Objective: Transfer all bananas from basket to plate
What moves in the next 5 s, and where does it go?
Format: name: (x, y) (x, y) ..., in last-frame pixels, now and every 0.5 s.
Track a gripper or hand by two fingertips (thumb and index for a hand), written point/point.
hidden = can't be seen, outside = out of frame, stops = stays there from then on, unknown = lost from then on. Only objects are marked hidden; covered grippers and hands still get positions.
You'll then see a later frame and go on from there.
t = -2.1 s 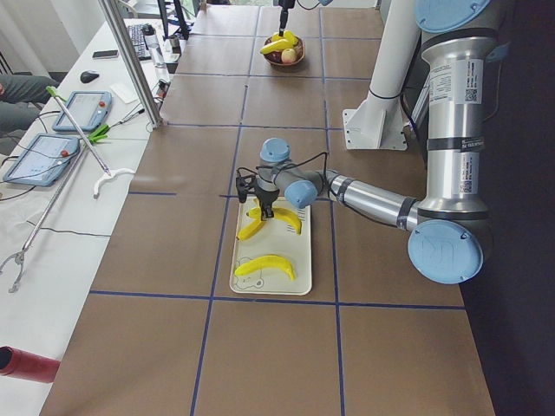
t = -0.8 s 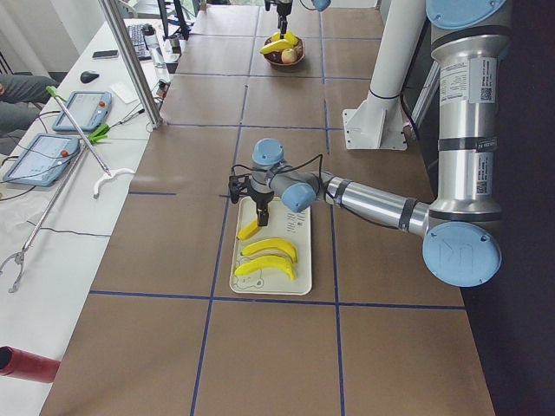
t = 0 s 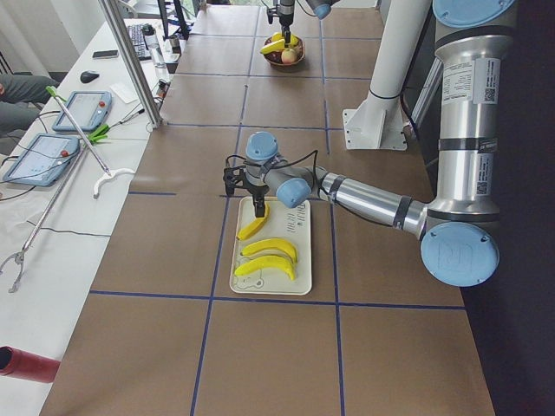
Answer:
yellow banana: (277, 46) (276, 43) (275, 40) (271, 36) (266, 32) (270, 43) (283, 68) (284, 71) (284, 71) (284, 70) (280, 98)
robot's left gripper: (258, 215)/(255, 192) (258, 214)/(255, 191) (258, 214)/(255, 191) (257, 212)/(254, 189) (250, 188)/(246, 166) (253, 151)/(248, 128) (252, 116)/(245, 94) (264, 87)/(256, 65) (278, 81)/(271, 61) (276, 78)/(273, 68) (269, 79)/(266, 70)
robot's right gripper: (287, 48)/(284, 38) (287, 48)/(285, 43) (286, 46)/(285, 42) (286, 31)/(285, 28) (279, 25)/(279, 24) (273, 45)/(274, 45) (288, 69)/(289, 70) (296, 79)/(297, 80) (297, 79)/(297, 80) (297, 76)/(298, 78) (300, 65)/(301, 69)

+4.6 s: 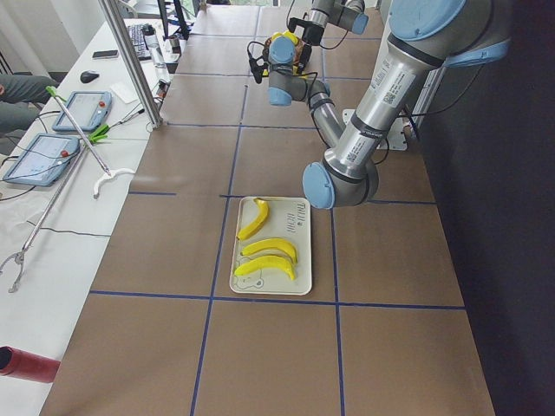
yellow banana: (284, 70) (280, 106) (275, 141) (272, 175) (274, 207) (276, 224) (279, 228) (283, 231) hidden hidden hidden
robot's left gripper: (276, 78)/(272, 68) (266, 81)/(263, 73) (254, 119)/(251, 112) (259, 184)/(257, 177) (259, 216)/(257, 208) (259, 221)/(255, 203) (253, 213)/(249, 192) (231, 225)/(233, 203) (228, 258)/(236, 232) (238, 296)/(244, 265) (241, 300)/(247, 269)
robot's right gripper: (298, 74)/(298, 76) (301, 63)/(301, 67) (291, 45)/(293, 49) (275, 33)/(277, 31) (268, 26)/(267, 18) (266, 19)/(265, 11) (266, 5)/outside outside outside outside outside

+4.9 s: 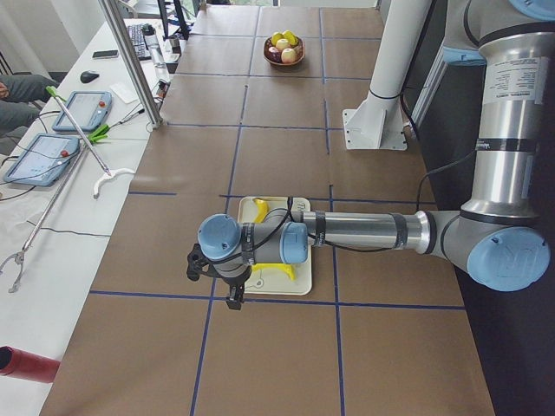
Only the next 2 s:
human hand: (5, 87)/(9, 92) (16, 78)/(21, 83) (27, 69)/(32, 74) (38, 60)/(44, 65) (53, 81)/(56, 91)

